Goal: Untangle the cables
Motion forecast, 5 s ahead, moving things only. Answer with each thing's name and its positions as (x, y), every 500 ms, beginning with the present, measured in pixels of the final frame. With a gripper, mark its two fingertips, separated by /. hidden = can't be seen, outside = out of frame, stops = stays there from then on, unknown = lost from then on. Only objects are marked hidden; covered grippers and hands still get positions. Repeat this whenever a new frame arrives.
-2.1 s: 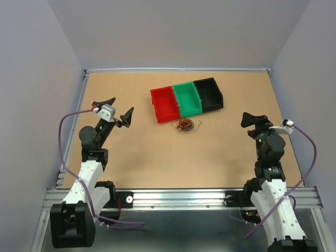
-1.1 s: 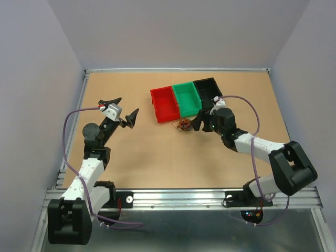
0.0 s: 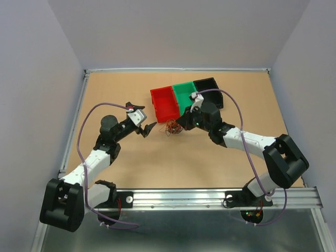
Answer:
tangled bundle of thin cables: (173, 127) (172, 132) (168, 138) (167, 135) (166, 134) (166, 135) (165, 136) (165, 128) (164, 129) (165, 135) (164, 136)
thin orange cable: (173, 127) (172, 132) (168, 138) (167, 135) (166, 134) (166, 135) (165, 136) (165, 128) (164, 129) (165, 136) (164, 137)
robot's left gripper: (145, 107)/(156, 122) (154, 114)/(162, 130) (160, 118)/(165, 135) (168, 133)/(168, 133) (168, 134)/(168, 134) (167, 135)/(167, 135) (165, 132)/(165, 132) (159, 123)/(159, 123) (162, 124)/(163, 125) (161, 118)/(166, 132) (170, 114)/(174, 127)
robot's right gripper: (176, 121)/(176, 121) (173, 126)/(173, 126) (168, 131)/(168, 131) (167, 133)/(167, 133) (167, 136)/(173, 127) (169, 133)/(174, 126) (168, 139)/(168, 139) (177, 124)/(177, 124) (184, 124)/(184, 124) (179, 128)/(179, 128) (174, 116)/(177, 112)

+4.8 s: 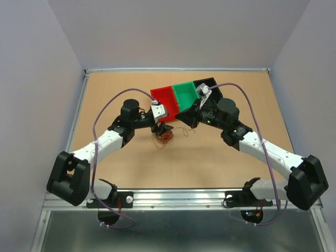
tangled bundle of thin cables: (164, 137) (163, 135) (163, 135) (167, 128) (164, 136) (163, 130) (163, 127) (162, 127) (163, 119) (168, 113) (169, 122)
thin orange cable: (164, 138) (163, 136) (163, 136) (167, 128) (165, 136) (164, 130) (163, 126) (162, 127) (163, 119) (167, 113) (168, 121)
robot's left gripper: (169, 115)/(173, 127) (156, 109)/(163, 121) (153, 107)/(160, 119) (158, 110)/(164, 123) (164, 114)/(168, 127) (168, 116)/(171, 130) (169, 120)/(170, 123) (168, 122)/(169, 125) (163, 113)/(165, 116) (156, 110)/(158, 113) (161, 118)/(162, 121)
robot's right gripper: (174, 116)/(174, 116) (177, 126)/(187, 119) (175, 133)/(182, 125) (175, 120)/(175, 120) (171, 115)/(171, 115) (164, 111)/(164, 111) (166, 108)/(166, 108) (198, 89)/(198, 89) (239, 81)/(239, 81) (240, 87)/(240, 87) (203, 118)/(219, 115)

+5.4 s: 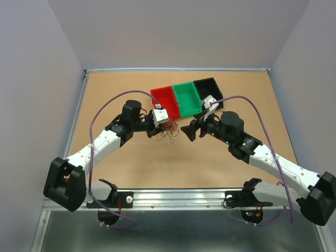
tangled bundle of thin cables: (169, 129) (169, 137) (169, 141) (170, 140) (181, 121) (202, 138) (199, 142) (189, 137) (179, 132) (174, 129) (175, 130)
thin orange cable: (169, 128) (169, 136) (170, 140) (170, 139) (178, 117) (197, 131) (195, 135) (186, 130) (177, 124) (175, 121) (177, 124)
robot's left gripper: (166, 126)/(167, 129) (166, 136)/(167, 139) (166, 138)/(166, 141) (167, 137)/(167, 139) (164, 116)/(165, 117) (152, 112)/(152, 112) (151, 108)/(157, 120) (160, 116)/(163, 130) (165, 121)/(166, 135) (170, 123)/(170, 125) (165, 121)/(165, 121)
robot's right gripper: (181, 126)/(193, 115) (179, 123)/(187, 112) (172, 131)/(177, 120) (175, 120)/(175, 120) (224, 118)/(224, 118) (231, 121)/(231, 121) (197, 117)/(197, 117) (182, 107)/(182, 107) (178, 105)/(178, 105) (175, 104)/(175, 104) (200, 113)/(200, 113)

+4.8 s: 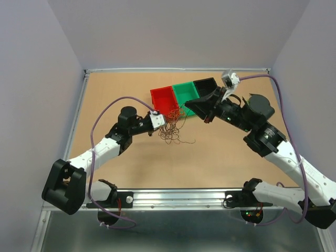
tangled bundle of thin cables: (172, 128) (171, 134) (168, 140) (175, 138) (183, 137) (184, 142) (183, 146) (183, 148) (186, 142) (189, 143) (191, 144)
thin orange cable: (173, 120) (172, 130) (169, 139) (176, 136) (184, 135) (185, 140) (184, 145) (182, 144) (178, 132) (169, 104) (160, 80)
robot's left gripper: (167, 122)/(167, 122) (164, 124)/(164, 124) (171, 128)/(171, 128) (170, 127)/(170, 127) (166, 120)/(166, 120) (164, 123)/(167, 132) (168, 132)/(169, 140) (168, 133)/(168, 133) (151, 108)/(151, 108) (125, 74)/(125, 74) (143, 70)/(143, 70)
robot's right gripper: (185, 103)/(185, 103) (198, 126)/(205, 123) (175, 138)/(185, 126) (176, 131)/(176, 131) (191, 131)/(191, 131) (190, 136)/(190, 136) (187, 141)/(187, 141) (187, 141)/(187, 141) (195, 136)/(195, 136) (197, 137)/(197, 137) (198, 136)/(198, 136)

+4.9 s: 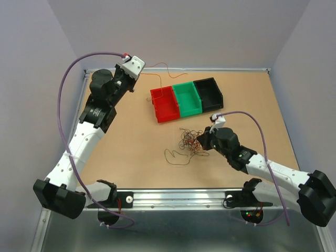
tangled bundle of thin cables: (191, 144) (193, 145) (195, 146) stops
thin orange cable: (160, 78) (162, 86) (164, 94) (166, 102) (167, 107) (167, 107) (168, 107) (168, 104) (169, 103) (173, 105) (176, 105)
robot's left gripper: (137, 68)/(137, 68) (157, 78)/(157, 78) (162, 82)/(162, 82) (166, 90)/(166, 90) (165, 94)/(165, 94) (165, 94)/(165, 94) (164, 92)/(164, 92) (159, 89)/(159, 89) (160, 94)/(160, 94) (164, 93)/(164, 93) (162, 92)/(164, 93)
robot's right gripper: (197, 137)/(197, 137) (191, 137)/(205, 132) (176, 108)/(191, 97) (164, 103)/(176, 88) (165, 99)/(177, 84) (162, 104)/(172, 89) (166, 101)/(167, 99) (168, 103)/(168, 103) (168, 103)/(168, 103) (174, 104)/(174, 104) (176, 106)/(176, 106)

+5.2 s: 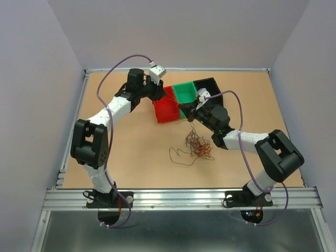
thin orange cable: (176, 105) (182, 95) (191, 88) (200, 84) (199, 91) (194, 95) (187, 98) (184, 101) stops
robot's left gripper: (162, 92)/(164, 93) (161, 86)/(164, 88) (167, 91)/(170, 94) (169, 107)/(172, 110) (163, 99)/(167, 102) (162, 98)/(165, 101) (162, 98)/(165, 101) (161, 96)/(166, 100) (161, 95)/(167, 100) (171, 102)/(178, 113) (173, 125)/(175, 141)
robot's right gripper: (178, 105)/(178, 105) (185, 87)/(185, 87) (197, 77)/(197, 77) (204, 78)/(204, 78) (200, 87)/(200, 87) (187, 86)/(187, 86) (185, 92)/(185, 92) (180, 99)/(183, 98) (181, 92)/(192, 91) (192, 102)/(203, 100) (189, 132)/(203, 128)

